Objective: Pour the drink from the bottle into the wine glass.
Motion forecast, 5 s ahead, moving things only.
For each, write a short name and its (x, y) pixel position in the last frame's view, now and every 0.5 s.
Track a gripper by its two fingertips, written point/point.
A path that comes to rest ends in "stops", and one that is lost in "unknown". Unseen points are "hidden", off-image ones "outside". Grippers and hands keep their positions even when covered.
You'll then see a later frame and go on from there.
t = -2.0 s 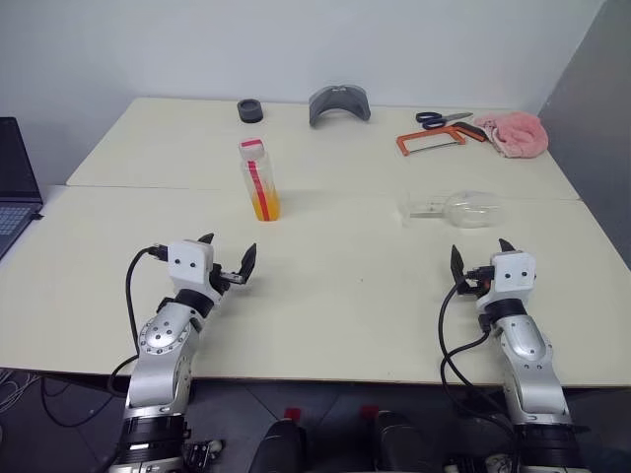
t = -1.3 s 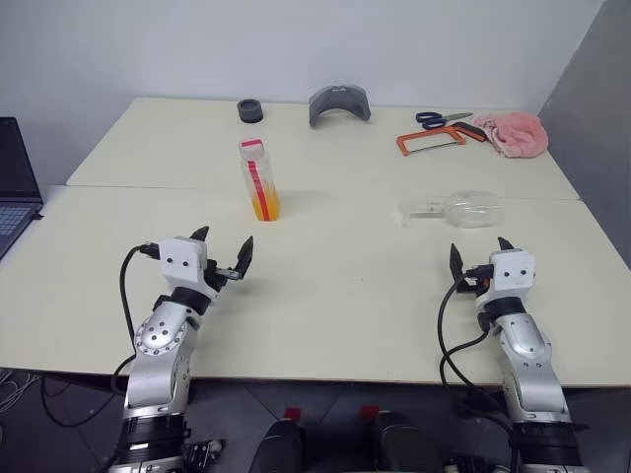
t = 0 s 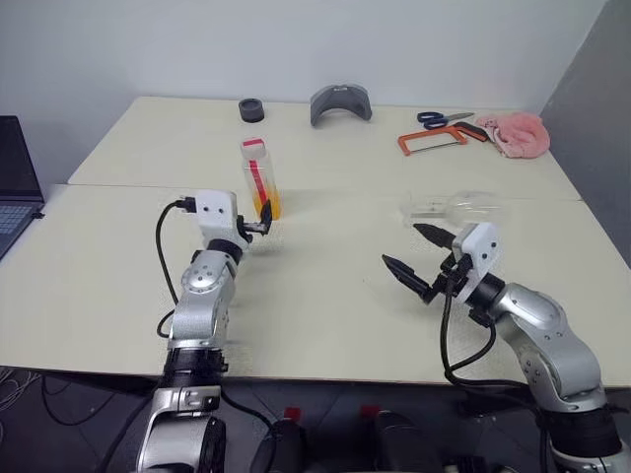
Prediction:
clear bottle of orange drink: (260, 184) (260, 184) (260, 184) (261, 184) (262, 183) (282, 187) (339, 231) (367, 255) (367, 258) (370, 267) (371, 261)
bottle cap with red stripe: (251, 148) (251, 148) (251, 148) (254, 147) (258, 146) (276, 151) (338, 197) (370, 223) (372, 229) (379, 241) (379, 232)
left gripper: (228, 194)/(269, 199) (234, 181)/(276, 185) (240, 167)/(283, 170) (243, 159)/(280, 161) (246, 159)/(276, 160) (267, 160)/(295, 164) (344, 207)/(359, 223) (382, 232)/(390, 256) (384, 236)/(392, 260) (390, 247)/(395, 273) (387, 238)/(394, 263)
right gripper: (382, 255)/(413, 225) (369, 258)/(398, 223) (357, 262)/(384, 222) (355, 263)/(380, 223) (354, 263)/(380, 223) (355, 261)/(380, 220) (355, 244)/(386, 205) (351, 241)/(379, 204) (353, 239)/(372, 210) (365, 255)/(366, 226) (383, 242)/(399, 204)

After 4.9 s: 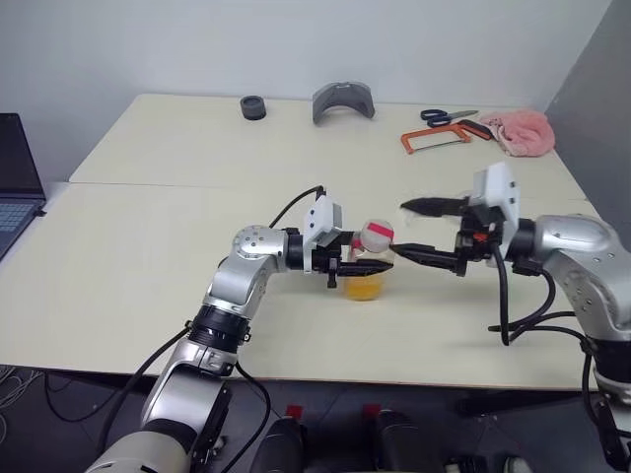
clear bottle of orange drink: (369, 263) (379, 252) (380, 252) (384, 264) (382, 245) (385, 244) (381, 248) stops
bottle cap with red stripe: (378, 235) (386, 222) (387, 223) (393, 237) (386, 214) (391, 214) (386, 219) stops
left gripper: (387, 240)/(393, 265) (386, 231)/(396, 255) (387, 231)/(398, 256) (403, 245)/(409, 271) (391, 222)/(404, 246) (396, 220)/(409, 243) (390, 227)/(401, 251) (394, 232)/(403, 257) stops
right gripper: (388, 246)/(400, 206) (359, 225)/(392, 197) (363, 217)/(385, 200) (375, 251)/(376, 221) (369, 238)/(397, 205) (368, 209)/(406, 190) (366, 218)/(391, 198) (374, 235)/(387, 205) (363, 228)/(392, 193) (359, 218)/(403, 188) (363, 227)/(386, 204)

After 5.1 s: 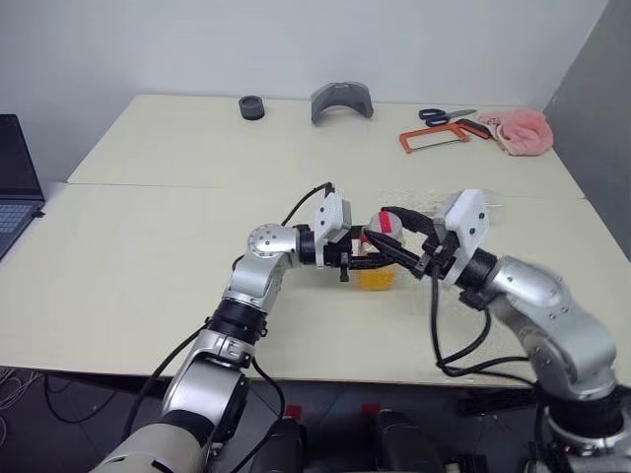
right gripper: (363, 230)/(382, 208) (367, 245)/(387, 202) (363, 236)/(392, 194) (372, 239)/(401, 199) (393, 236)/(424, 198) (385, 240)/(414, 200) (376, 239)/(406, 200) (372, 238)/(403, 198) (371, 238)/(400, 199) (368, 242)/(397, 203) (364, 245)/(391, 205)

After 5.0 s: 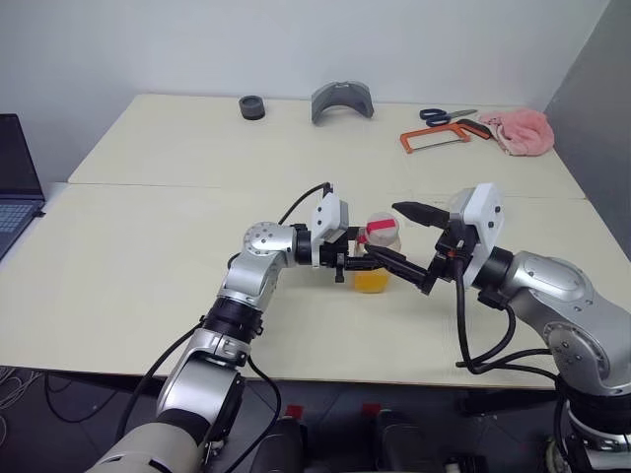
clear bottle of orange drink: (376, 255) (376, 255) (374, 256) (373, 257) (370, 257) (332, 230) (266, 193) (232, 185) stops
bottle cap with red stripe: (382, 228) (382, 228) (410, 225) (439, 223) (475, 274) (482, 307) (480, 307) hidden hidden (480, 307) hidden
left gripper: (389, 235)/(398, 259) (389, 236)/(398, 260) (388, 236)/(398, 261) (387, 236)/(397, 261) (384, 235)/(393, 259) (338, 206)/(353, 224) (257, 169)/(282, 177) (217, 162)/(245, 165) (212, 190)/(251, 195) (229, 239)/(265, 250) (293, 236)/(315, 270)
right gripper: (364, 245)/(391, 205) (358, 242)/(385, 204) (389, 234)/(414, 205) (419, 227)/(443, 206) (455, 269)/(481, 260) (425, 287)/(460, 265) (359, 257)/(388, 221) (297, 253)/(321, 217) (302, 267)/(325, 230) (356, 275)/(386, 259) (396, 215)/(458, 208)

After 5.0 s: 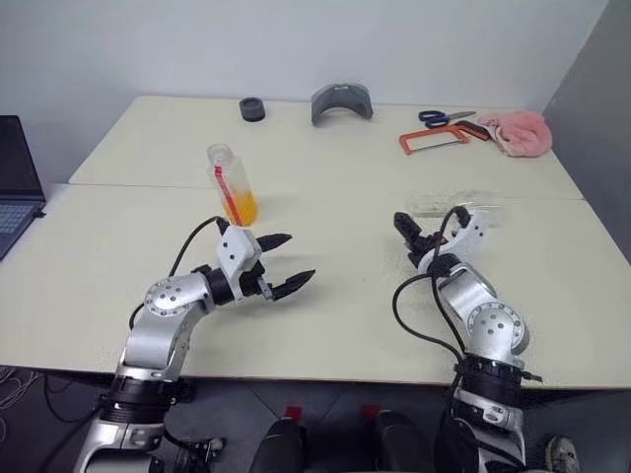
clear wine glass: (455, 209) (455, 209) (455, 209) (444, 197) (402, 204) (377, 212) (306, 213) stops
left gripper: (293, 236)/(315, 270) (306, 236)/(325, 274) (304, 236)/(323, 274) (306, 238)/(325, 276) (298, 245)/(318, 281) (279, 241)/(303, 275) (251, 222)/(286, 252) (212, 219)/(252, 249) (195, 218)/(235, 247) (193, 205)/(234, 235) (206, 213)/(245, 241)
right gripper: (396, 215)/(458, 208) (413, 197)/(470, 194) (421, 188)/(473, 187) (416, 200)/(429, 195) (383, 221)/(394, 221) (360, 228)/(372, 228) (298, 232)/(309, 229) (296, 235)/(310, 229) (293, 240)/(315, 228) (289, 248)/(318, 227) (314, 261)/(340, 235)

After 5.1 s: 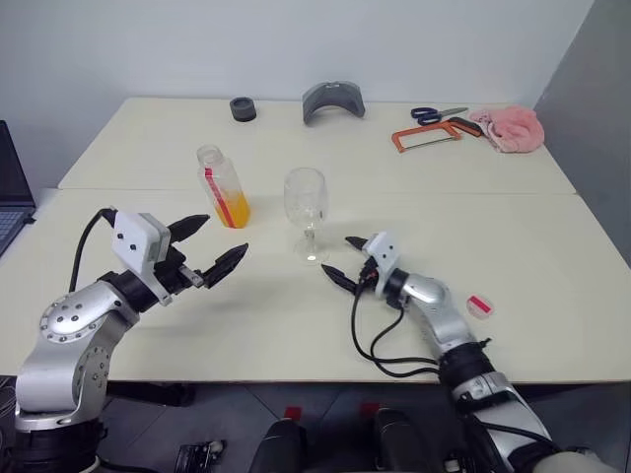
clear bottle of orange drink: (229, 185) (229, 185) (229, 185) (229, 185) (229, 185) (229, 185) (248, 166) (275, 148) (276, 145) (274, 136) (272, 131)
left gripper: (210, 216)/(248, 243) (188, 223)/(232, 236) (195, 199)/(236, 211) (205, 188)/(244, 199) (210, 176)/(247, 187) (214, 176)/(241, 183) (236, 160)/(262, 169) (272, 131)/(290, 158) (280, 130)/(287, 157) (281, 123)/(280, 151) (280, 119)/(278, 147)
right gripper: (320, 264)/(345, 237) (335, 295)/(355, 253) (331, 285)/(355, 244) (325, 277)/(350, 231) (321, 275)/(345, 229) (322, 275)/(346, 228) (337, 250)/(366, 208) (343, 236)/(375, 197) (351, 234)/(382, 196) stops

